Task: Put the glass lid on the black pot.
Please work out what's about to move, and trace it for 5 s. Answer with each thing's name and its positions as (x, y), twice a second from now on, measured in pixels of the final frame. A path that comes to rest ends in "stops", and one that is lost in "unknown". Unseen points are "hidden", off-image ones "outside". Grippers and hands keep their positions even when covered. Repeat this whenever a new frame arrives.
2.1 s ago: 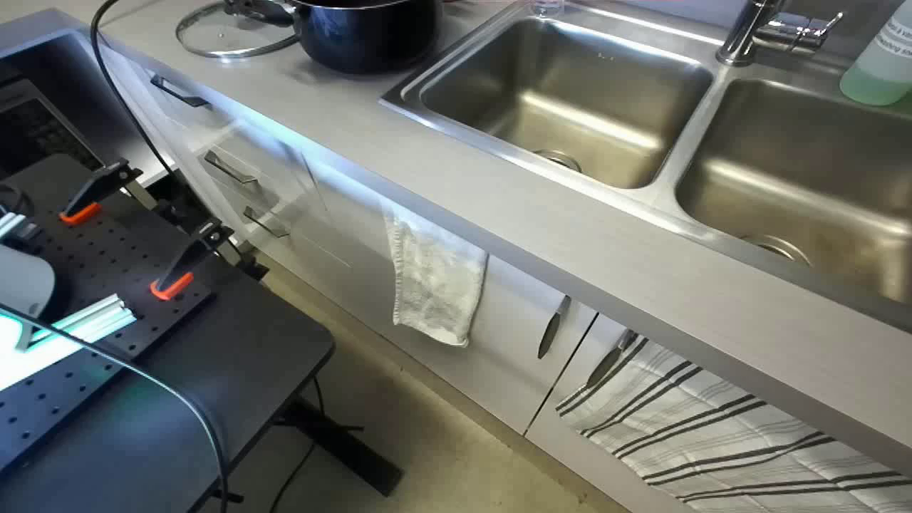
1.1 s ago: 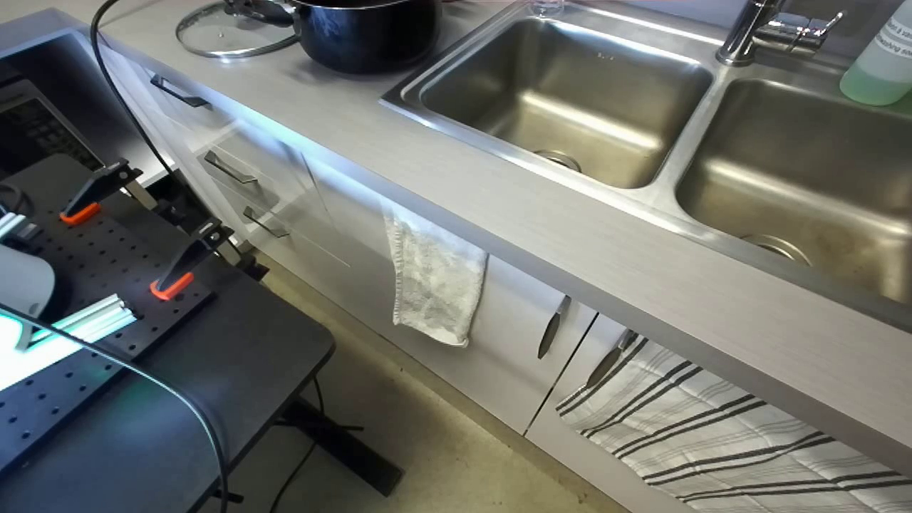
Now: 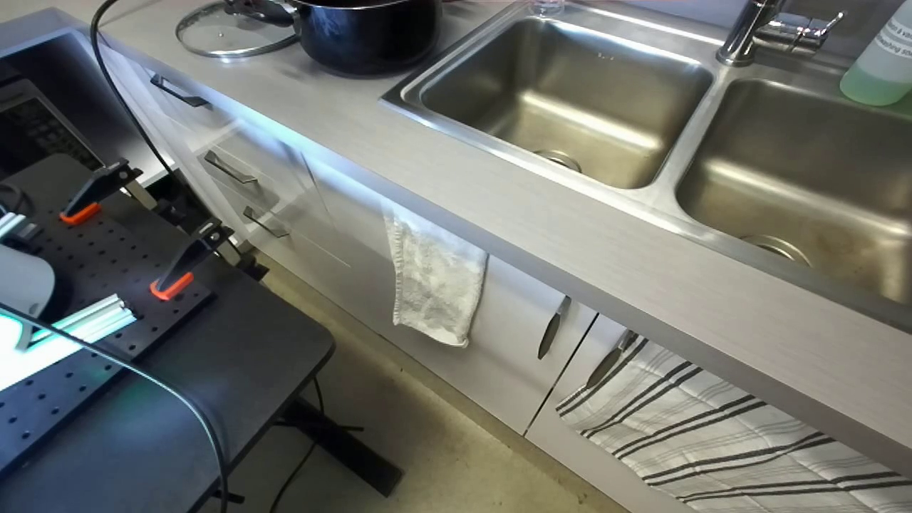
glass lid: (239, 27) (239, 27) (239, 27) (239, 27) (239, 27) (243, 23) (237, 23) (201, 1) hidden hidden hidden

